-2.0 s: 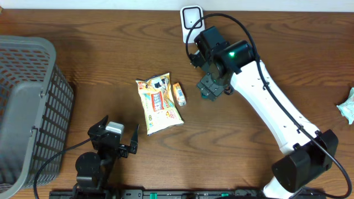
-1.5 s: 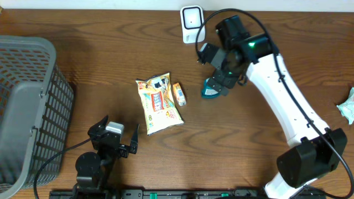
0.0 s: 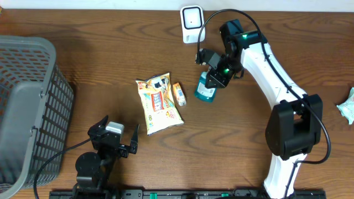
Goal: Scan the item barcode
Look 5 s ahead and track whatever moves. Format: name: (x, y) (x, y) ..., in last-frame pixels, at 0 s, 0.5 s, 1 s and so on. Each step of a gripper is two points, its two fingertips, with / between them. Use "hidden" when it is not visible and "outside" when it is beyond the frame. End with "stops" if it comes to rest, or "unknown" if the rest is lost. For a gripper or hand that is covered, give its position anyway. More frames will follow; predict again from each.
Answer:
teal mouthwash bottle: (206, 87) (196, 90) (193, 94) (198, 98) (202, 103) (203, 107) (223, 99) hidden hidden (228, 14) (210, 19)
robot's right gripper: (206, 86)/(209, 81) (196, 95)/(199, 92) (199, 79)/(201, 78) (205, 79)/(207, 77) (211, 107)/(213, 104) (207, 109)/(210, 105) (227, 91)/(235, 91) (236, 69)/(245, 69) (233, 47)/(242, 45) (219, 17)/(226, 13) (200, 17)/(203, 13)

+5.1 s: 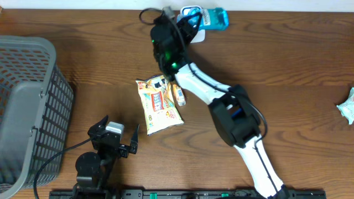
teal mouthwash bottle: (207, 19) (194, 13) (196, 17) (198, 21) (229, 26) (272, 31) (306, 34) (348, 38) hidden (342, 94) (343, 91)
robot's right gripper: (196, 21)/(199, 17) (185, 14)/(188, 10) (184, 14)/(187, 10) (186, 21)/(188, 17) (222, 23)/(225, 20) (270, 33)/(274, 29) (291, 10)/(298, 6) (348, 29)/outside (343, 87)/(351, 91) (352, 78)/outside outside

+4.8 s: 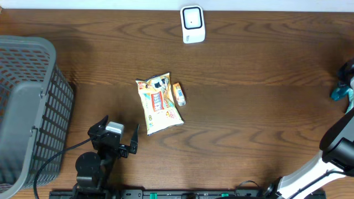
robot's right gripper: outside outside (310, 36)/(326, 56) (200, 67)/(223, 74) (161, 94)/(180, 97) (171, 84)/(195, 97) (186, 92)/(197, 116) (183, 94)/(187, 109) (180, 95)/(184, 109) (179, 94)/(183, 107) (179, 98)/(183, 109)

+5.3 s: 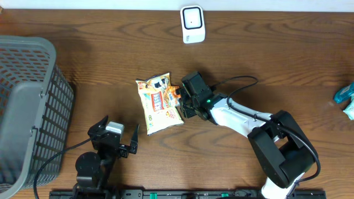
small orange packet: (174, 96) (174, 96) (173, 96) (170, 95) (167, 93) (181, 94) (179, 101) (179, 101) (176, 103) (177, 101) (186, 89)
robot's right gripper: (177, 92)/(181, 106) (178, 91)/(182, 105) (176, 94)/(179, 106) (174, 96)/(175, 101) (175, 97)/(175, 97) (185, 98)/(185, 98) (183, 103)/(183, 103) (183, 104)/(183, 104) (182, 105)/(182, 105) (178, 104)/(178, 104) (204, 86)/(204, 86)

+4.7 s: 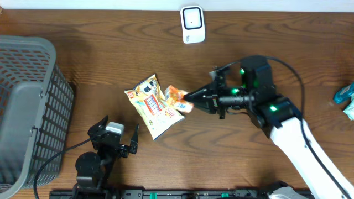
small orange packet: (179, 99) (190, 82) (202, 66) (210, 49) (206, 30) (201, 29) (193, 20) (188, 11) (191, 11) (191, 13) (190, 14)
robot's right gripper: (186, 98)/(186, 98) (209, 91)/(209, 91) (215, 69)/(215, 69) (223, 44)/(223, 44) (222, 25)/(222, 25) (209, 29)/(209, 29) (199, 21)/(199, 21) (193, 12)/(193, 12) (198, 12)/(198, 12) (199, 19)/(199, 19) (199, 22)/(199, 22)

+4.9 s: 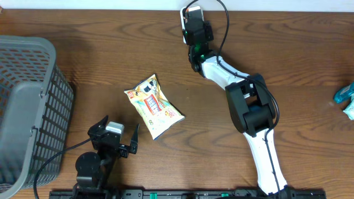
small orange packet: (192, 14) (184, 17) (189, 7) hidden (221, 29) (221, 29) (221, 29) (221, 28) (221, 29) (222, 33) hidden
robot's right gripper: (199, 21)/(199, 21) (196, 23)/(196, 23) (199, 13)/(199, 13) (204, 30)/(204, 30) (228, 15)/(228, 15) (237, 35)/(266, 33) (219, 32)/(235, 37) (220, 26)/(230, 32) (219, 28)/(229, 35) (224, 34)/(224, 34) (260, 49)/(260, 49)

